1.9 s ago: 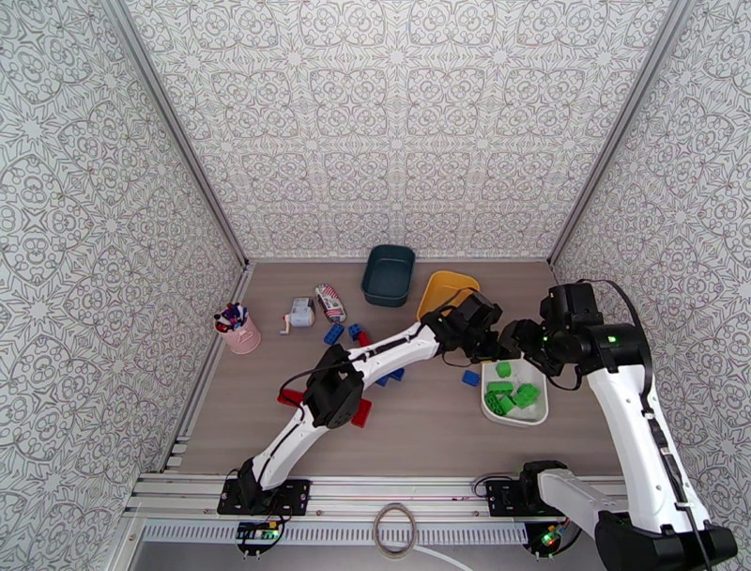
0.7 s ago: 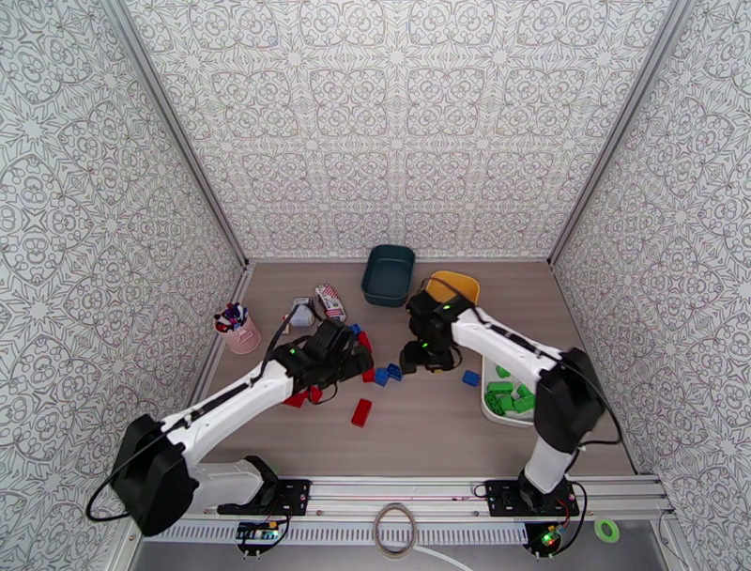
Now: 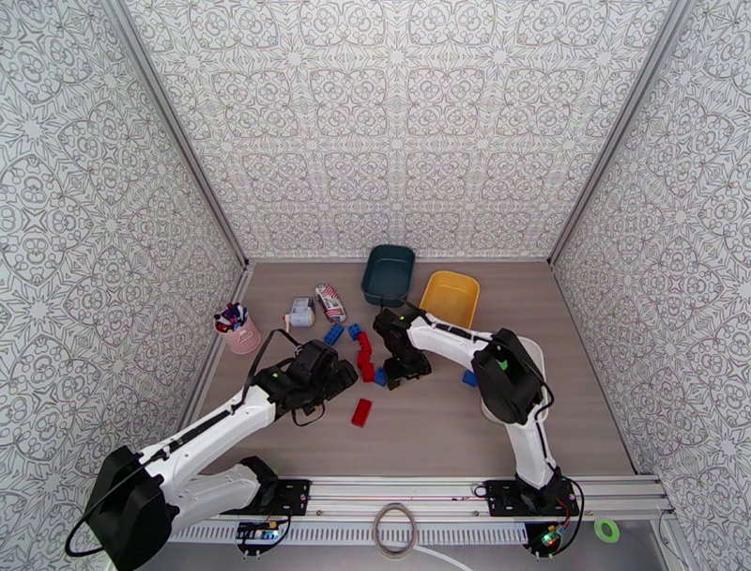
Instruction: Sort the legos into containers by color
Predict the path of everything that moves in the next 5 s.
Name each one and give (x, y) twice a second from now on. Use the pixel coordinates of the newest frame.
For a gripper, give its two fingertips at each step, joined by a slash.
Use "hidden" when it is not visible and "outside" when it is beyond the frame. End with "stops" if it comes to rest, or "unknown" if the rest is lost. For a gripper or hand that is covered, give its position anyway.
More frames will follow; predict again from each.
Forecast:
small blue lego brick: hidden (399, 373) (402, 371) (410, 363) (427, 344) (443, 325) (449, 317) stops
small red lego brick: (367, 374) (359, 375) (358, 375) (358, 375) (358, 375) (358, 375) (358, 375) (358, 375) (357, 374) (350, 370) (347, 369)
left gripper: (329, 387)/(312, 409) (330, 379)/(315, 401) (335, 373)/(319, 395) (345, 361)/(330, 382) (357, 343)/(343, 364) (369, 325)/(356, 346) (354, 333)/(343, 355) (321, 358)/(312, 383) (295, 378)/(288, 404) (299, 374)/(291, 400) (305, 370)/(297, 395)
right gripper: (391, 384)/(414, 377) (388, 375)/(407, 368) (394, 372)/(407, 367) (403, 361)/(418, 358) (421, 336)/(438, 337) (438, 311)/(459, 316) (425, 320)/(447, 323) (393, 352)/(414, 348) (367, 377)/(387, 367) (368, 371)/(384, 364) (371, 370)/(385, 363)

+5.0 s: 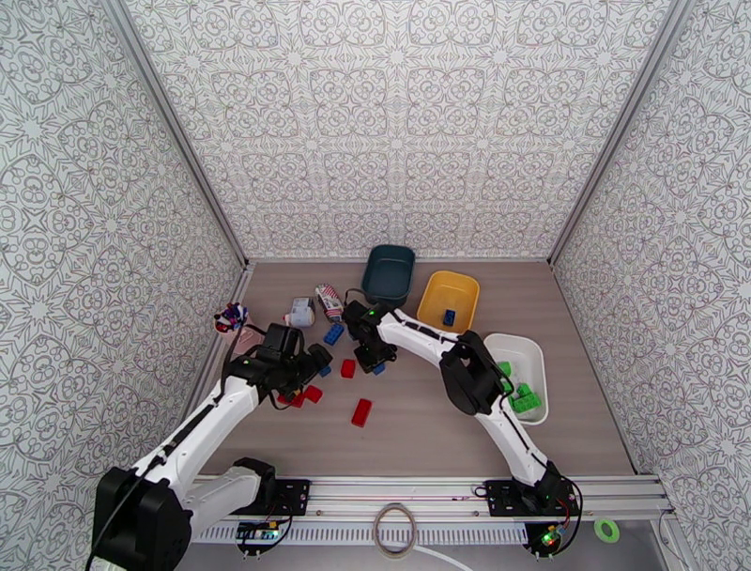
small blue lego brick: (378, 368) (398, 352) (453, 311) (445, 321) (440, 327) stops
small blue lego brick: hidden (471, 378) (471, 378) (471, 378) (471, 378) (471, 378) (471, 378) (470, 378) (467, 373) (461, 346) (455, 318)
white plastic container: (514, 379) (514, 379) (514, 379) (514, 379) (514, 380) (520, 381) (528, 381) stops
left gripper: (305, 370)/(297, 395) (339, 357)/(325, 379) (410, 311)/(395, 330) (403, 316)/(389, 335) (399, 319)/(385, 338) (398, 325)/(384, 343) (396, 331)/(381, 348) (393, 331)/(377, 349) (385, 331)/(368, 349) (360, 338)/(342, 354) (335, 344)/(316, 360)
right gripper: (371, 370)/(385, 363) (391, 352)/(405, 349) (445, 305)/(465, 309) (454, 313)/(475, 319) (452, 341)/(476, 348) (449, 376)/(477, 383) (455, 379)/(485, 387) (456, 379)/(483, 386) (458, 373)/(478, 377) (452, 345)/(472, 349) (447, 316)/(466, 321)

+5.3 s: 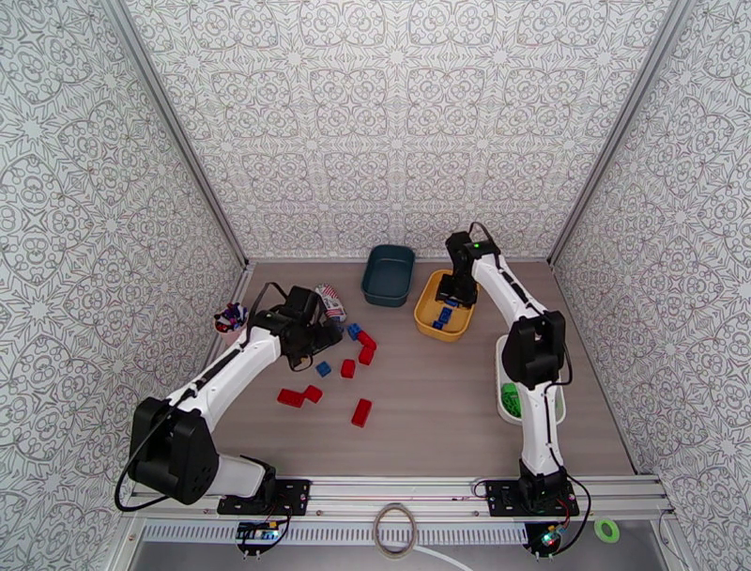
small blue lego brick: (324, 369) (324, 369) (324, 369) (324, 369) (327, 368) (346, 352) (388, 329) (419, 325) (432, 326) (444, 327) (452, 328)
left gripper: (320, 348)/(300, 363) (325, 355)/(304, 369) (329, 361)/(307, 376) (331, 366)/(310, 378) (331, 365)/(319, 373) (351, 349)/(340, 357) (391, 326)/(382, 334) (419, 317)/(408, 327) (421, 309)/(408, 321) (423, 301)/(408, 315) (397, 311)/(380, 325)
right gripper: (444, 300)/(462, 304) (418, 314)/(438, 319) (393, 329)/(413, 333) (380, 339)/(400, 343) (389, 341)/(411, 346) (414, 341)/(437, 348) (446, 342)/(468, 354) (466, 351)/(485, 366) (467, 354)/(487, 369) (469, 357)/(489, 373) (454, 354)/(475, 368)

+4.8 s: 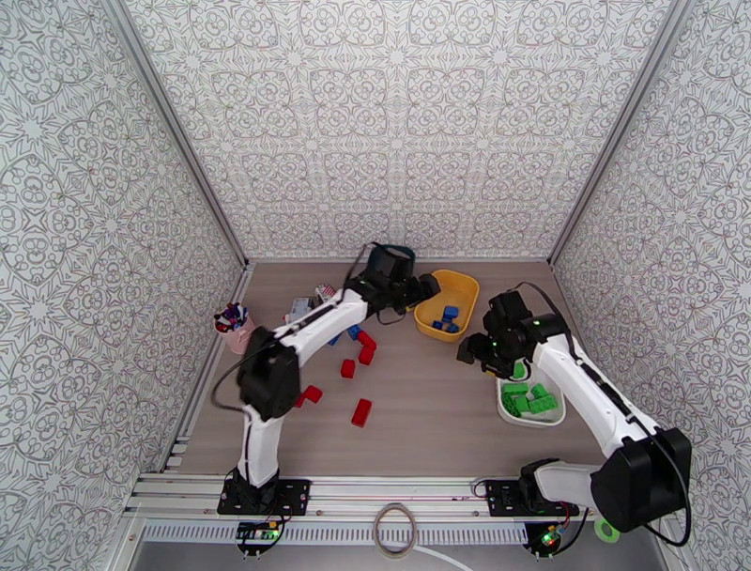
small blue lego brick: (354, 331) hidden (354, 331) (354, 331) (354, 331) (353, 330) (373, 319) (422, 311) (433, 314) hidden hidden
left gripper: (425, 296)/(408, 311) (357, 332)/(338, 344) (358, 330)/(338, 341) (360, 328)/(341, 336) (360, 329)/(345, 335) (358, 328)/(346, 334) (377, 315)/(366, 323) (421, 299)/(408, 312) (419, 293)/(403, 308) (373, 312)/(351, 323) (338, 334)/(312, 340)
right gripper: (471, 358)/(490, 375) (428, 348)/(452, 358) (413, 335)/(437, 343) (413, 324)/(437, 332) (415, 324)/(439, 332) (422, 323)/(445, 332) (442, 322)/(463, 332) (460, 325)/(480, 337) (464, 327)/(483, 340) (437, 334)/(458, 345) (405, 342)/(429, 352)

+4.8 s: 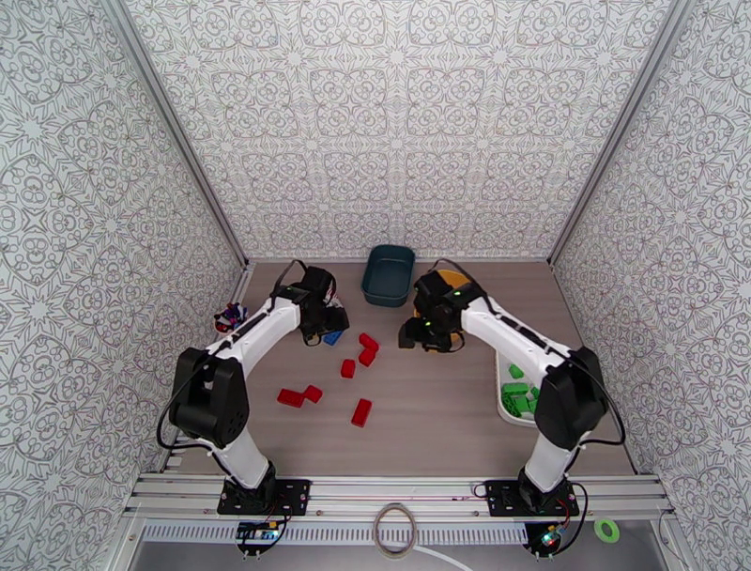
long blue lego brick: (333, 334) (333, 334) (333, 334) (339, 335) (349, 336) hidden (446, 308) stops
left gripper: (336, 332)/(310, 340) (341, 337)/(315, 341) (341, 337)/(321, 339) (346, 338)/(332, 339) (365, 332)/(352, 334) (400, 315)/(386, 322) (439, 298)/(421, 312) (410, 303)/(387, 314) (378, 385)/(352, 389) (372, 408)/(350, 409) (370, 414)/(353, 413)
right gripper: (410, 341)/(433, 350) (399, 344)/(422, 354) (398, 344)/(422, 354) (403, 342)/(426, 352) (426, 335)/(448, 346) (457, 328)/(477, 342) (472, 333)/(492, 347) (459, 343)/(481, 357) (423, 371)/(448, 380) (421, 385)/(447, 393) (426, 394)/(452, 403)

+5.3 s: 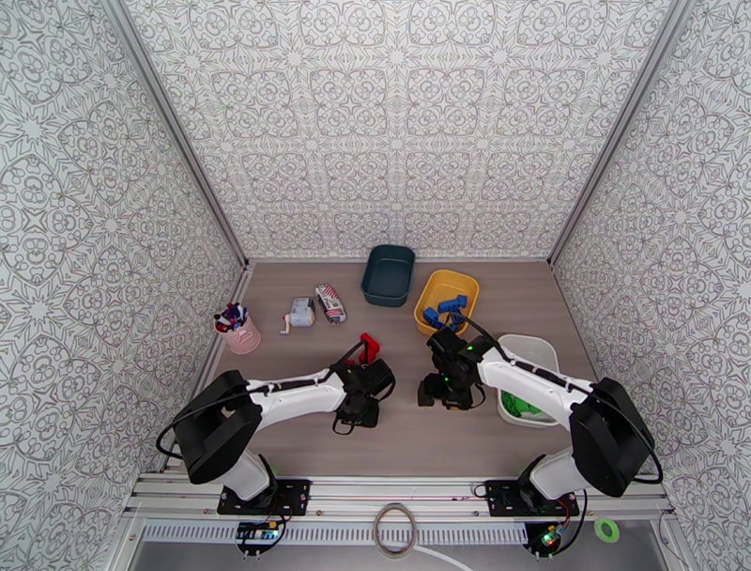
long red lego brick: hidden hidden (370, 305) (390, 278) (398, 267) stops
small red lego brick: (347, 369) hidden (347, 369) (347, 369) (347, 369) (347, 369) (347, 369) hidden hidden hidden (351, 345)
left gripper: (368, 417)/(354, 415) (368, 376)/(356, 377) (375, 301)/(364, 310) (388, 265)/(368, 283) (387, 270)/(364, 288) (361, 321)/(336, 330) (356, 365)/(327, 368) (358, 374)/(331, 379) (357, 367)/(335, 372) (356, 356)/(338, 361) (356, 344)/(342, 350)
right gripper: (429, 399)/(455, 409) (401, 361)/(424, 371) (395, 309)/(414, 322) (402, 294)/(423, 309) (412, 303)/(434, 316) (408, 333)/(431, 344) (402, 370)/(428, 378) (406, 380)/(432, 388) (403, 370)/(428, 379) (398, 355)/(422, 365) (393, 340)/(416, 352)

